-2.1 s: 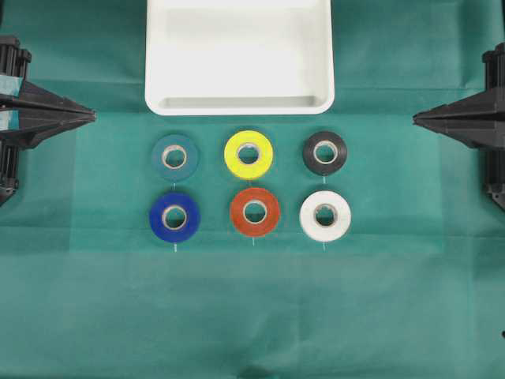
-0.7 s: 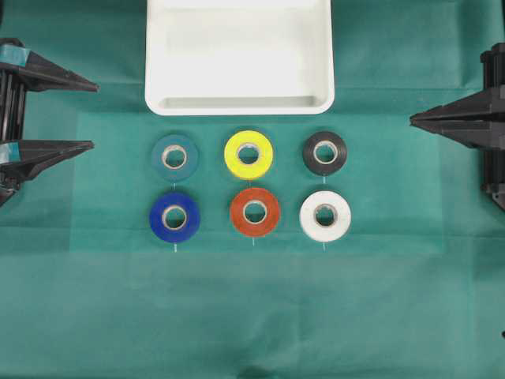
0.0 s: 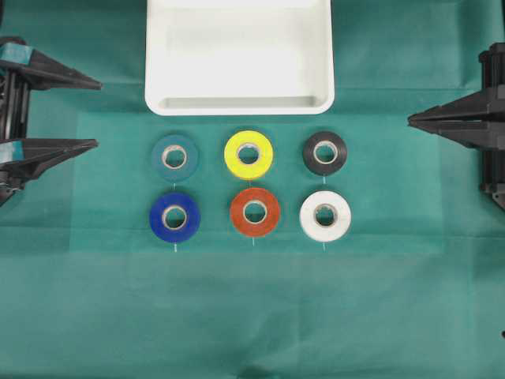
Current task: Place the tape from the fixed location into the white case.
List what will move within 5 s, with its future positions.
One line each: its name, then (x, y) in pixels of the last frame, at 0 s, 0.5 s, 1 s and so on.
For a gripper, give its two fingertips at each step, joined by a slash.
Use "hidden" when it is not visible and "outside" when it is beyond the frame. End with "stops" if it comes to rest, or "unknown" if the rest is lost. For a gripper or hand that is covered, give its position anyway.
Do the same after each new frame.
left gripper: (102, 86)/(98, 143) (163, 87)/(161, 144) (242, 87)/(241, 144) (308, 84)/(309, 142) (363, 81)/(366, 139) (362, 82)/(364, 139) (360, 86)/(361, 142) (351, 88)/(351, 144) (343, 90)/(342, 146) (343, 91)/(341, 147) (344, 99)/(332, 154)
right gripper: (408, 118)/(408, 124) (406, 118)/(406, 124) (402, 119)/(402, 125) (401, 121)/(401, 126) (400, 122)/(400, 127) (399, 122)/(399, 128) (398, 123)/(398, 129) (396, 124)/(396, 129) stops

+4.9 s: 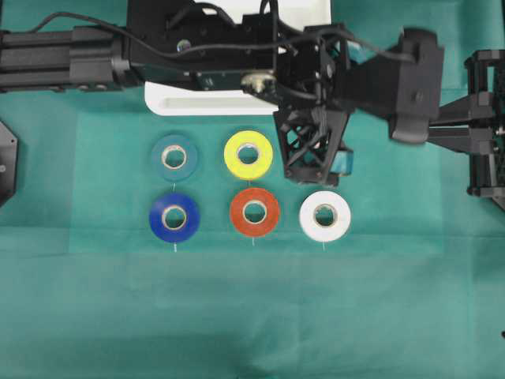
left gripper: (344, 97)/(334, 152) (346, 108)/(323, 159) (345, 109)/(322, 160) (343, 111)/(320, 162) (339, 120)/(317, 168) (336, 124)/(315, 171) (333, 129)/(313, 173) (332, 130)/(311, 173) (331, 133)/(313, 172) stops
right gripper: (395, 125)/(395, 130) (392, 126)/(392, 132) (392, 127)/(392, 132) (391, 127)/(391, 133) (390, 128)/(390, 133) (387, 128)/(387, 134) (385, 129)/(385, 135) stops

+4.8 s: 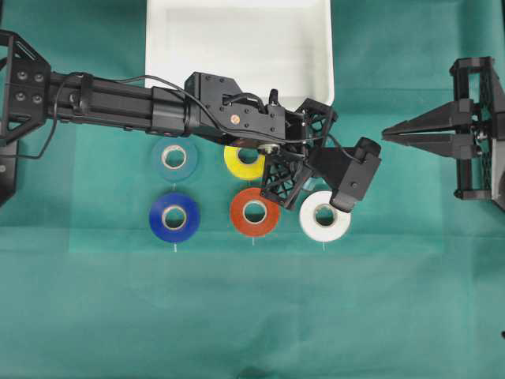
black tape roll: hidden hidden hidden hidden hidden hidden hidden hidden (324, 29) (292, 20) (264, 20)
left gripper: (331, 135)/(315, 171) (331, 133)/(314, 170) (332, 121)/(315, 160) (337, 105)/(319, 148) (342, 98)/(323, 143) (343, 97)/(324, 143) (343, 97)/(324, 143) (342, 67)/(323, 113) (334, 7)/(315, 52) (302, 1)/(283, 43) (273, 0)/(255, 41)

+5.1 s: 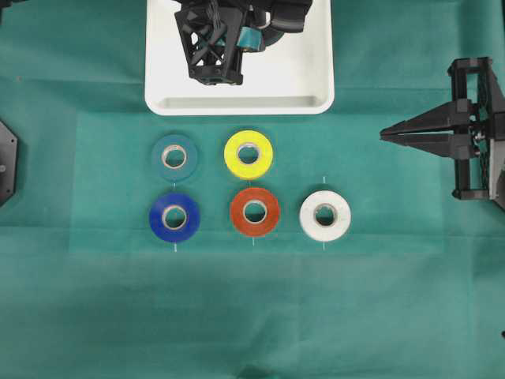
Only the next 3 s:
black tape roll: (260, 21) (247, 44) (240, 53) (235, 56) (232, 58) stops
left gripper: (270, 0)/(252, 42) (255, 25)/(239, 64) (247, 35)/(232, 72) (242, 39)/(228, 74) (240, 39)/(226, 76) (239, 35)/(223, 84) (239, 33)/(223, 86)

